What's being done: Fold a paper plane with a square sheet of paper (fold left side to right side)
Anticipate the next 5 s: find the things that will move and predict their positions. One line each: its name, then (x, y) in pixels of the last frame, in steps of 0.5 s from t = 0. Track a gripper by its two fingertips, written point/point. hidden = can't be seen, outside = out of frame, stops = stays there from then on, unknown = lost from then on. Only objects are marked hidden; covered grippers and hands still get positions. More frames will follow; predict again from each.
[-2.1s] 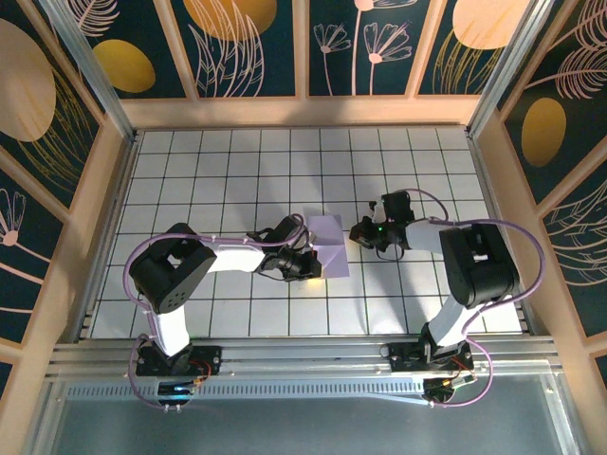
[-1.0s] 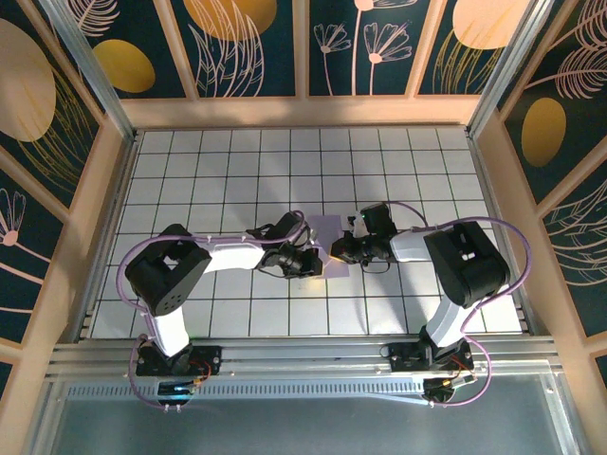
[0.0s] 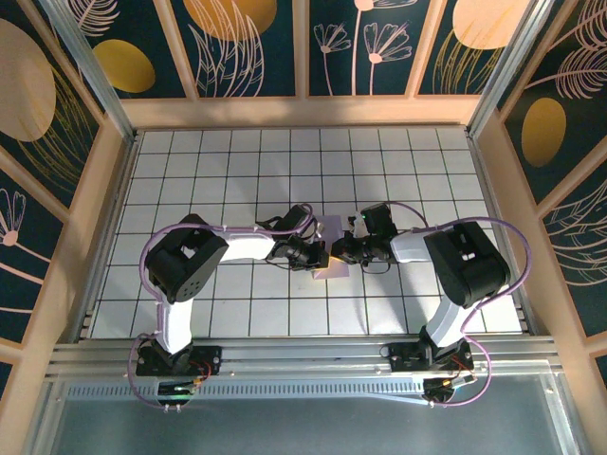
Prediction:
robot's left gripper: (327, 266)/(327, 266) (325, 267)/(325, 267) (319, 273)/(319, 273) (313, 279)/(313, 279) (319, 269)/(319, 269) (330, 262)/(330, 262) (327, 266)/(327, 266) (319, 274)/(319, 274) (307, 257)/(309, 256) (306, 241)/(313, 239) (312, 247)/(316, 246)
robot's right gripper: (330, 255)/(331, 255) (330, 255)/(331, 255) (331, 255)/(331, 255) (331, 255)/(331, 255) (331, 255)/(331, 255) (331, 255)/(331, 255) (331, 255)/(331, 255) (331, 255)/(331, 255) (329, 250)/(333, 252) (344, 230)/(357, 238) (351, 233)/(363, 242)

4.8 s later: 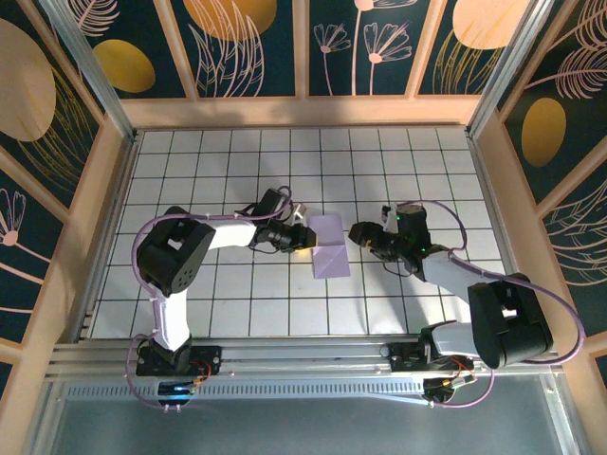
purple folded paper: (328, 246) (329, 246) (326, 245) (324, 244) (322, 243) (321, 241) (326, 220) (333, 187) (329, 178) (328, 180) (322, 185)
robot's left gripper: (310, 246)/(316, 244) (315, 248)/(316, 248) (310, 244)/(310, 244) (309, 242)/(309, 242) (308, 242)/(308, 242) (303, 245)/(306, 244) (287, 225)/(301, 220) (286, 197)/(300, 193) (314, 202)/(317, 200) stops
robot's right gripper: (349, 233)/(362, 241) (350, 234)/(363, 242) (341, 241)/(349, 247) (326, 240)/(334, 245) (321, 237)/(327, 242) (321, 241)/(325, 244) (325, 228)/(325, 229) (349, 183)/(349, 183) (338, 181)/(338, 181) (332, 183)/(332, 183) (333, 186)/(333, 186)

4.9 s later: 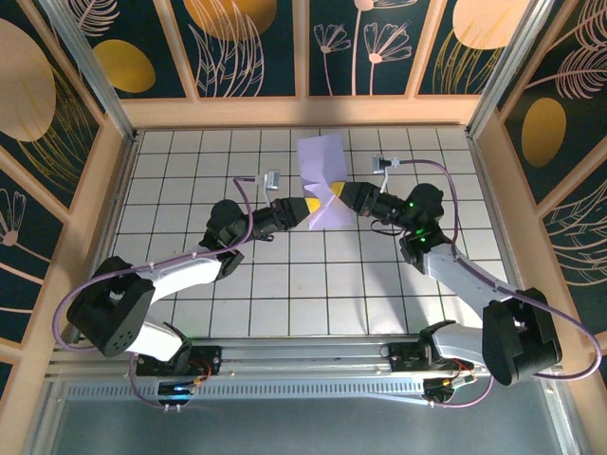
purple folded paper: (326, 182) (305, 198) (285, 214) (276, 230) (292, 236) (295, 238) (296, 239) (296, 239) (296, 239) (296, 241) (301, 246)
robot's left gripper: (319, 202)/(319, 202) (315, 204)/(315, 204) (292, 219)/(292, 219) (274, 243)/(274, 243) (298, 248)/(301, 249) (310, 247)/(325, 249) (292, 226)/(308, 221) (257, 227)/(274, 214) (244, 221)/(264, 209) (243, 223)/(263, 212) (264, 241)/(277, 234)
robot's right gripper: (332, 186)/(332, 186) (349, 178)/(356, 179) (387, 192)/(406, 198) (391, 201)/(412, 208) (393, 203)/(414, 210) (389, 205)/(409, 212) (368, 217)/(379, 222) (324, 239)/(330, 242) (309, 239)/(310, 239) (309, 243)/(309, 243) (315, 248)/(316, 248)

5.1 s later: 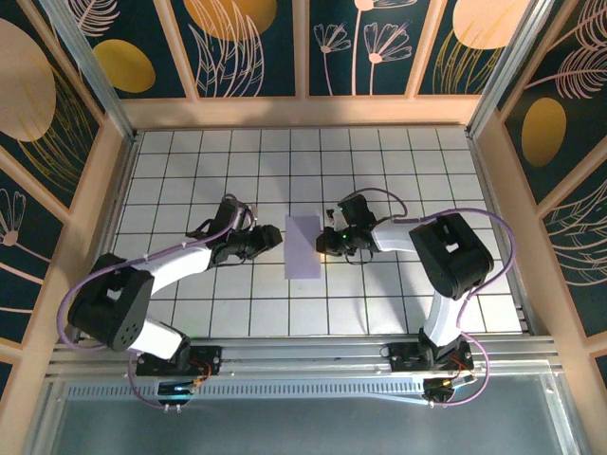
robot's left gripper: (268, 246)/(280, 239) (282, 250)/(293, 245) (285, 255)/(295, 251) (292, 257)/(300, 254) (293, 254)/(297, 253) (296, 252)/(296, 252) (299, 251)/(299, 251) (299, 251)/(299, 251) (298, 253)/(299, 252) (278, 247)/(287, 241) (285, 237)/(287, 235)
robot's right gripper: (317, 250)/(317, 250) (318, 253)/(318, 253) (318, 254)/(319, 254) (319, 254)/(319, 254) (319, 254)/(319, 254) (328, 239)/(336, 239) (303, 287)/(317, 271) (301, 286)/(313, 269) (302, 274)/(303, 273) (305, 275)/(306, 275) (298, 274)/(298, 273)

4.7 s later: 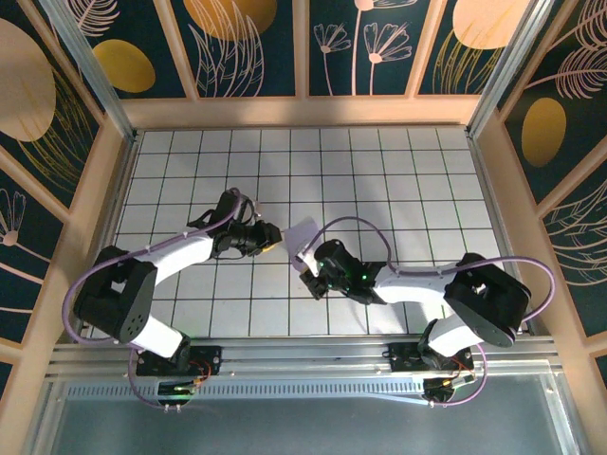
robot's left gripper: (275, 243)/(281, 239) (292, 236)/(294, 235) (299, 248)/(300, 248) stops
robot's right gripper: (303, 274)/(303, 274) (298, 279)/(298, 279) (299, 278)/(299, 278) (306, 270)/(307, 270) (310, 263)/(310, 263) stops

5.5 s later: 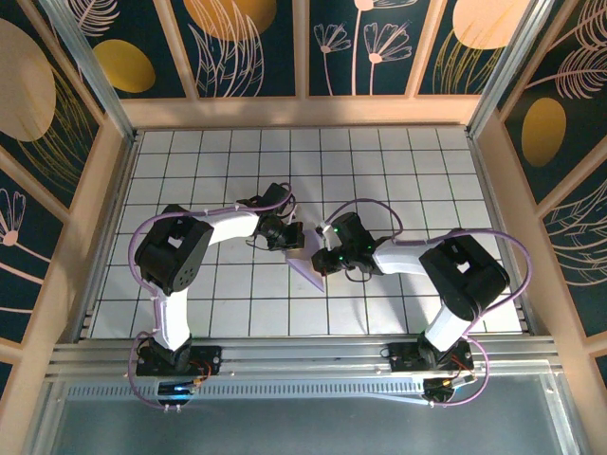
robot's left gripper: (301, 247)/(301, 247) (301, 247)/(301, 247) (289, 231)/(293, 230) (295, 261)/(296, 260) (302, 268)/(302, 268) stops
robot's right gripper: (313, 264)/(313, 264) (313, 265)/(314, 265) (313, 265)/(313, 265) (313, 265)/(313, 265) (313, 265)/(313, 265) (313, 265)/(314, 265) (313, 262)/(317, 261) (315, 262)/(316, 262) (315, 280)/(315, 280) (314, 284)/(314, 284) (314, 288)/(315, 288)

